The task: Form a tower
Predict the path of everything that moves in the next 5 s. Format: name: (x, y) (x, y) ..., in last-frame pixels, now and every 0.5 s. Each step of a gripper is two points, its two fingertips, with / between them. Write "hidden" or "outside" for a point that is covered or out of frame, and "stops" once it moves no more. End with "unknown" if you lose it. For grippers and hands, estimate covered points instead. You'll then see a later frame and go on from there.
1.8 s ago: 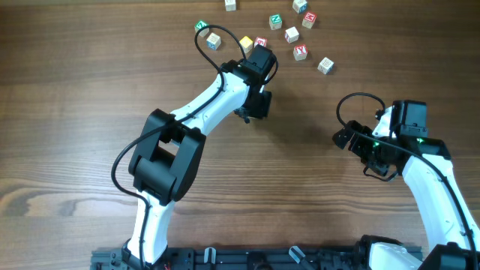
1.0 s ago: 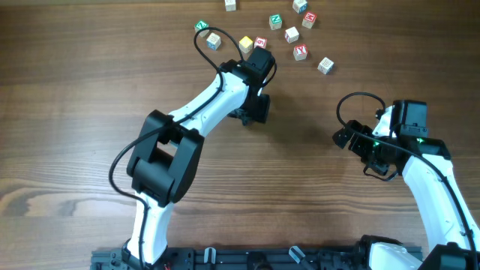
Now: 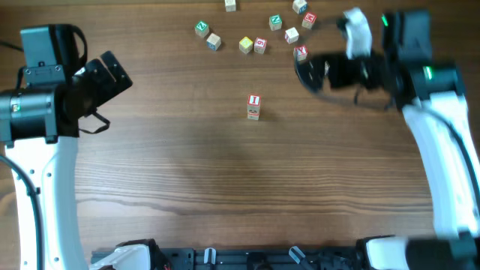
robot's left gripper: (77, 95)/(119, 71) (75, 104)/(117, 79) stops
robot's right gripper: (297, 66)/(329, 59) (244, 80)/(264, 58) (245, 94)/(257, 62) (248, 111)/(256, 82) (250, 118)/(257, 90) (246, 124)/(253, 95) (249, 123)/(255, 97) (252, 119)/(256, 103) (254, 115)/(256, 107) (253, 119)/(258, 102) (253, 124)/(259, 98)

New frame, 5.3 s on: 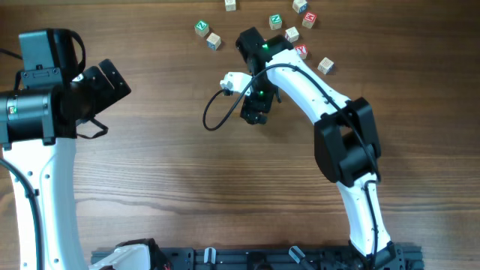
robot's right gripper: (251, 123)/(259, 94) (231, 91)/(260, 72) (236, 93)/(272, 96) (238, 114)/(272, 115) (243, 112)/(265, 113) (241, 110)/(263, 110) (245, 110)/(259, 110) (237, 109)/(270, 108) (239, 119)/(266, 117) (244, 118)/(260, 118) (247, 118)/(257, 118)

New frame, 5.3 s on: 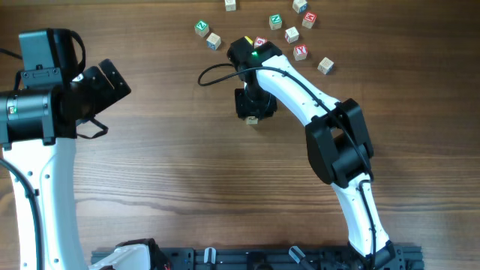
robot's right gripper: (245, 118)/(259, 118) (247, 118)/(257, 118) (246, 118)/(259, 118) (236, 118)/(269, 118) (237, 90)/(277, 94) (247, 87)/(268, 117) (247, 92)/(263, 121) (243, 98)/(255, 125) (247, 99)/(258, 125) (249, 103)/(256, 122) (250, 106)/(256, 122)

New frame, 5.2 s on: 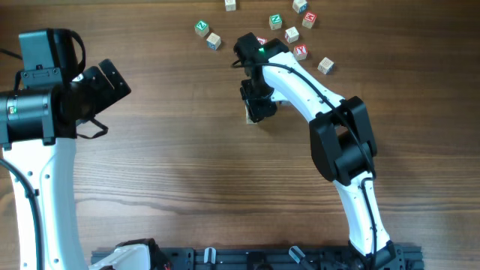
robot's right gripper: (250, 107)/(256, 121) (249, 109)/(255, 122) (248, 107)/(255, 124) (249, 109)/(255, 122) (250, 111)/(254, 120) (250, 111)/(254, 119) (249, 106)/(256, 124) (249, 94)/(268, 121) (329, 90)/(329, 90) (291, 103)/(291, 103) (274, 111)/(275, 111)

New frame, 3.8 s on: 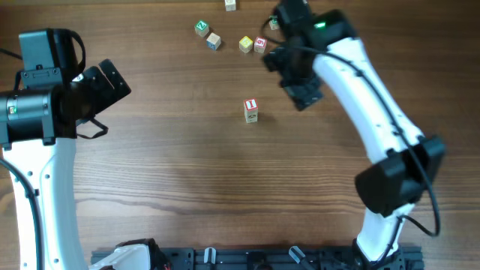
robot's right gripper: (282, 73)/(303, 103) (301, 109)/(301, 109) (277, 102)/(277, 102) (268, 111)/(268, 111) (261, 113)/(261, 113) (262, 115)/(262, 115) (260, 116)/(261, 116) (260, 117)/(260, 117) (260, 118)/(260, 118) (261, 118)/(261, 118) (262, 110)/(263, 111)

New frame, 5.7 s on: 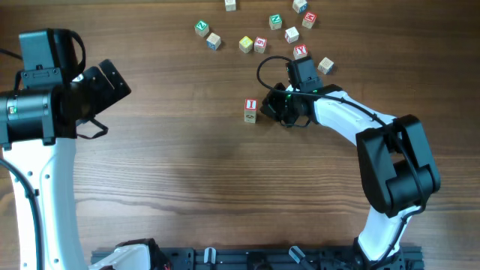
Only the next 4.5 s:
robot's right gripper: (263, 109)/(263, 110) (261, 111)/(261, 111) (261, 111)/(261, 111) (261, 110)/(261, 110) (261, 111)/(261, 112) (260, 110)/(261, 111) (260, 110)/(260, 110) (260, 109)/(260, 109) (298, 95)/(305, 101) (249, 79)/(277, 83)

